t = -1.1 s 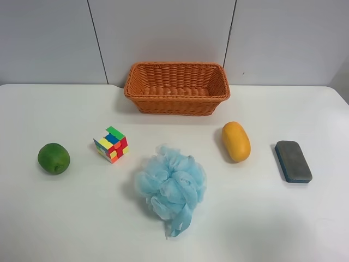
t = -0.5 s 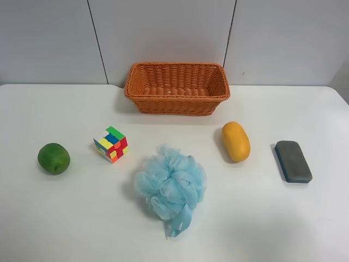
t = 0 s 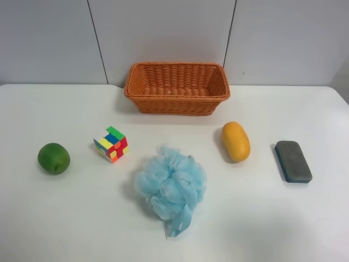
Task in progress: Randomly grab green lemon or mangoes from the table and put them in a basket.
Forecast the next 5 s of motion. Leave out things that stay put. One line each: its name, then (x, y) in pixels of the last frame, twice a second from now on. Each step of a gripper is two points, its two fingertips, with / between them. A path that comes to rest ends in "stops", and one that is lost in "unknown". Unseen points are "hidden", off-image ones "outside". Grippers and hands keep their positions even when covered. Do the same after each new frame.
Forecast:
yellow mango: (236, 142) (236, 142) (236, 142) (236, 142) (236, 142) (236, 142) (236, 142) (237, 142) (235, 135) (221, 107) (207, 79)
black robot gripper: outside outside outside outside (293, 85)/(335, 79) (240, 123)/(280, 115) (222, 144)/(258, 136) (224, 147)/(253, 141) (224, 140)/(246, 134) (212, 114)/(229, 107) (200, 88)/(212, 81)

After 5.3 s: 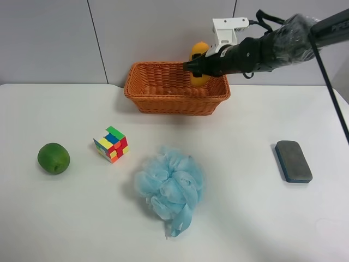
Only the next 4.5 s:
yellow mango: (200, 64) (198, 78) (197, 87) stops
black robot gripper: (193, 74)/(203, 65) (188, 81)/(201, 73) (186, 82)/(200, 72) (236, 50)/(269, 35) (318, 24)/(348, 7) outside outside outside outside outside

